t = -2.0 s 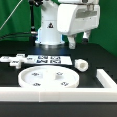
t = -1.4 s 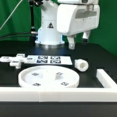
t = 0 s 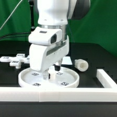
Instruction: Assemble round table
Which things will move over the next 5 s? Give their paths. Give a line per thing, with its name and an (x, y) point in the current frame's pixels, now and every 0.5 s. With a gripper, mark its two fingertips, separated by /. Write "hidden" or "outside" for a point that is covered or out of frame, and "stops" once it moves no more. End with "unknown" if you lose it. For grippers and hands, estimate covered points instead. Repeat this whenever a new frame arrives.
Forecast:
white round tabletop: (49, 78) (49, 78) (50, 77) (56, 79) (67, 80) (71, 80) stops
gripper: (47, 79)/(56, 72) (44, 80)/(54, 73) (46, 79)/(52, 74) (53, 80)/(58, 75) (64, 82)/(67, 77) (68, 82)/(72, 77) (66, 82)/(72, 74) (65, 65)/(77, 60) (75, 63)/(88, 59) (75, 59)/(90, 56) (77, 57)/(92, 55)

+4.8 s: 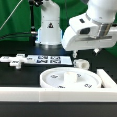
white cylindrical table leg: (82, 65) (82, 65) (82, 65) (82, 65) (82, 60) (82, 56) (82, 51) (83, 50) (83, 48) (84, 48) (81, 50)
gripper: (77, 57)/(93, 56) (75, 58)/(90, 57) (74, 65)/(89, 64) (77, 67)/(87, 66) (78, 63)/(87, 62) (77, 51)/(87, 50) (78, 53)/(88, 52) (75, 49)/(86, 48) (77, 48)/(88, 48) (80, 46)/(91, 46) (75, 43)/(87, 43)

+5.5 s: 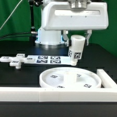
white cylindrical table leg: (77, 50) (73, 54) (73, 57) (73, 58) (73, 62) (73, 62) stops
gripper: (70, 47)/(82, 46) (68, 49)/(81, 49) (67, 53)/(79, 53) (67, 54)/(79, 54) (67, 58)/(79, 57) (67, 59)/(78, 59) (64, 52)/(83, 52) (65, 46)/(84, 46) (68, 48)/(87, 47) (69, 49)/(86, 47) (68, 52)/(84, 51)

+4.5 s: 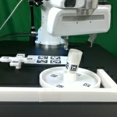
gripper: (69, 49)/(86, 47) (68, 52)/(84, 51) (66, 56)/(82, 54) (68, 57)/(79, 56) (68, 57)/(79, 56) (65, 57)/(78, 57) (65, 56)/(77, 57) (67, 56)/(76, 58) (70, 56)/(75, 58) (69, 56)/(77, 59) (66, 57)/(82, 59)

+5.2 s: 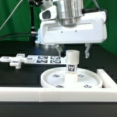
gripper: (65, 57)/(84, 58) (62, 59)/(83, 57) (62, 60)/(81, 57) (71, 60)/(85, 56) (73, 61)/(81, 56) (76, 63)/(76, 58) (77, 64)/(71, 58) (74, 63)/(70, 59) (73, 63)/(70, 59) (69, 63)/(74, 59) (68, 62)/(76, 60)

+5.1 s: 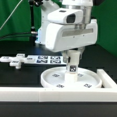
gripper: (68, 62)/(76, 60) (67, 62)/(78, 61) (66, 61)/(79, 62) (68, 61)/(79, 63) (69, 61)/(78, 63) (68, 60)/(83, 64) (66, 61)/(86, 62) (67, 61)/(87, 60) (67, 62)/(86, 59) (71, 64)/(83, 59) (72, 65)/(78, 58)

